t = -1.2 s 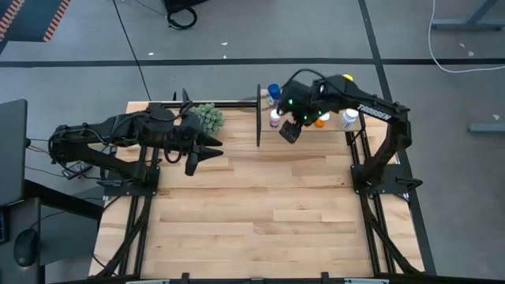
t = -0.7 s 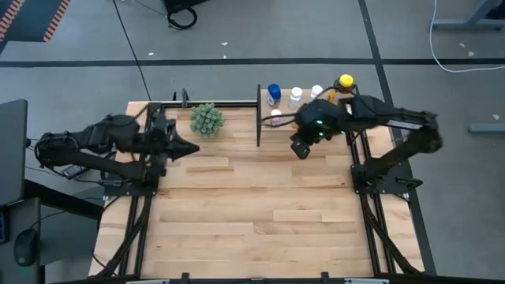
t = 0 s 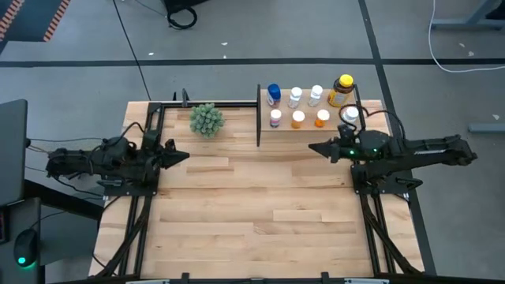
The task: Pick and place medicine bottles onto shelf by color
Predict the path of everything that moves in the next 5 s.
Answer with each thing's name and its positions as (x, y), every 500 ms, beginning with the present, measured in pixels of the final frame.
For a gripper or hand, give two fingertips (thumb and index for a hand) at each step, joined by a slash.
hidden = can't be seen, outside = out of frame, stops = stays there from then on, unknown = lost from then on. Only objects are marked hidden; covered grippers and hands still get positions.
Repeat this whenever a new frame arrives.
human hand: outside outside outside outside outside outside outside outside (2, 277)/(16, 262) (5, 266)/(16, 240) (4, 266)/(15, 241)
robot's left gripper: (190, 155)/(190, 155) (191, 158)/(191, 158) (197, 162)/(197, 162) stops
robot's right gripper: (308, 145)/(308, 145) (310, 149)/(310, 149) (309, 151)/(309, 151) (308, 159)/(308, 159) (308, 161)/(308, 161) (319, 149)/(319, 149) (347, 136)/(347, 136) stops

